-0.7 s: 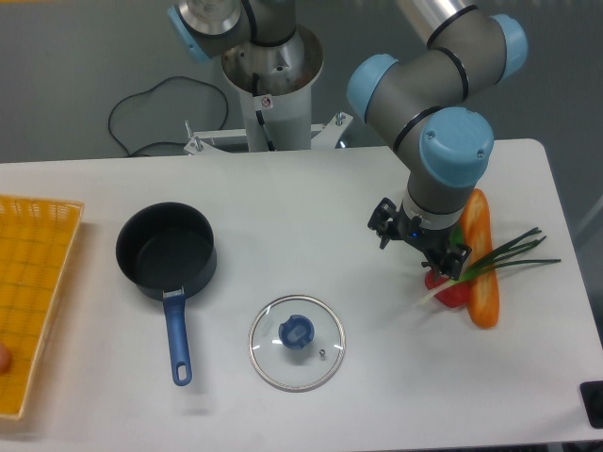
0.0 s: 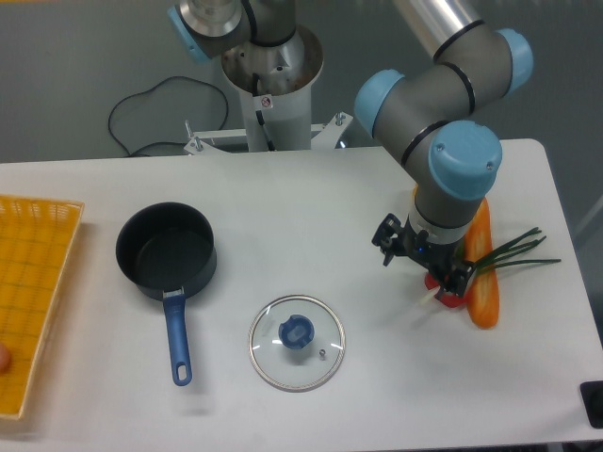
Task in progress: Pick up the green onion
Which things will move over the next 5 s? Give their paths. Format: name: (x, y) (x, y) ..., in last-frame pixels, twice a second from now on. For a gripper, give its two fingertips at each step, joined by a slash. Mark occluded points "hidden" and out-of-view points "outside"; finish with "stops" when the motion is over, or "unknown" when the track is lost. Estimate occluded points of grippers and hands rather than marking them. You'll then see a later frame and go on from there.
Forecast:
green onion: (488, 265) (488, 265) (488, 265) (488, 265) (488, 265) (488, 265) (488, 265) (481, 259) (481, 257) (477, 257) (463, 254)
gripper: (439, 295)/(390, 264) (443, 311)/(395, 281) (438, 313)/(396, 279) (462, 309)/(423, 275) (452, 308)/(417, 277) (440, 304)/(414, 280) (432, 300)/(417, 286) (428, 297)/(420, 290) (430, 295)/(425, 291) (432, 293)/(427, 289) (419, 289)/(414, 286)

